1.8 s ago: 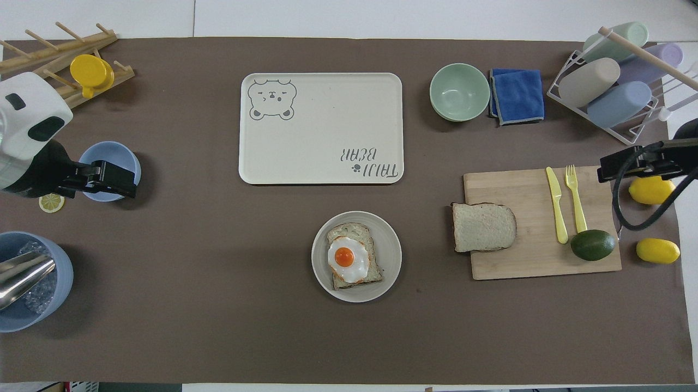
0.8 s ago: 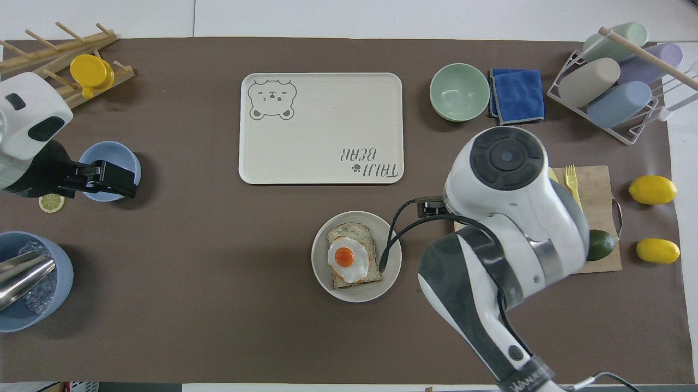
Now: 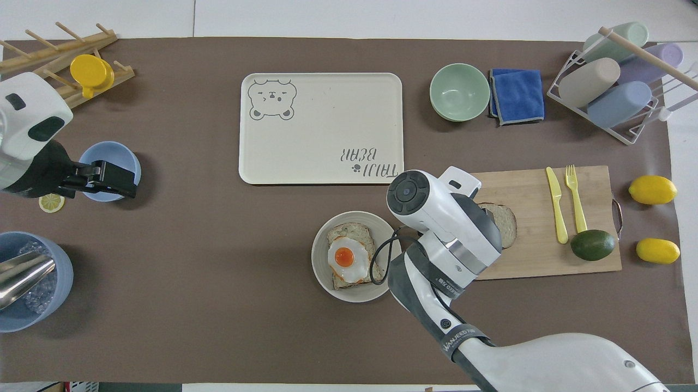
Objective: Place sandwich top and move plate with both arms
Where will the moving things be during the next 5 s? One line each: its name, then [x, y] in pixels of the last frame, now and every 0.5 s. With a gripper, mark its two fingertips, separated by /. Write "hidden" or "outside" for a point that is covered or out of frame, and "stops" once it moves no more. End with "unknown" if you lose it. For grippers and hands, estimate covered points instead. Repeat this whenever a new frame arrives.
plain bread slice: [483, 226] [481, 226] [448, 227] [371, 234] [358, 243] [355, 249] stops
robot's left gripper: [129, 189]/[72, 190] [129, 189]/[72, 190] [129, 189]/[72, 190] [129, 189]/[72, 190] [129, 189]/[72, 190] [129, 189]/[72, 190] [129, 189]/[72, 190] [129, 189]/[72, 190] [132, 190]/[74, 191] [187, 208]/[134, 210] [277, 234]/[235, 239]
robot's right gripper: [481, 224]/[443, 232] [476, 230]/[456, 235] [446, 230]/[440, 232] [370, 243]/[365, 244] [352, 252]/[348, 253] [348, 259]/[340, 261] [348, 247]/[308, 254] [507, 170]/[453, 169] [630, 185]/[570, 181] [654, 184]/[595, 182] [650, 182]/[591, 184]

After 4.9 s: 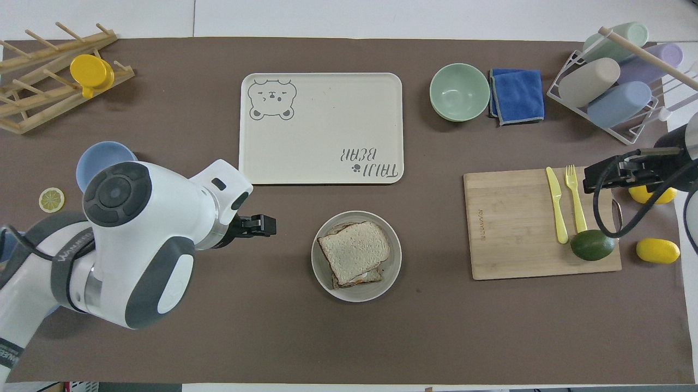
plain bread slice: [354, 252] [354, 252] [354, 252] [354, 252] [354, 252] [355, 251] [349, 237] [327, 180] [310, 120] [312, 109] [315, 112]
round white plate: [356, 256] [356, 256] [356, 256] [356, 256] [356, 256] [356, 256] [349, 244] [326, 190] [309, 131] [311, 119] [313, 122]
bread slice with fried egg: [353, 256] [353, 256] [353, 256] [353, 256] [353, 256] [353, 256] [347, 244] [324, 191] [307, 133] [309, 122] [311, 125]
robot's left gripper: [266, 228]/[221, 232] [295, 250]/[257, 255] [316, 257]/[283, 262] [322, 259]/[295, 266] [322, 263]/[301, 268] [321, 266]/[315, 267] [317, 260]/[315, 260] [282, 196]/[280, 196] [269, 141]/[267, 141] [272, 131]/[270, 132] [276, 133]/[272, 134]
robot's right gripper: [648, 185]/[588, 186] [656, 180]/[596, 184] [660, 187]/[600, 191] [666, 188]/[606, 191] stops

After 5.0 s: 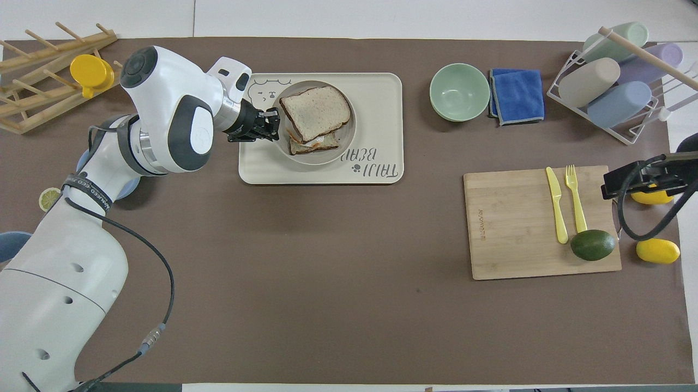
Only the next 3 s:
robot's left gripper: [275, 133]/[273, 134] [281, 124]/[254, 136] [235, 104]/[198, 118] [172, 114]/[124, 126] [133, 142]/[77, 150] [114, 196]/[57, 202] [113, 186]/[55, 192]

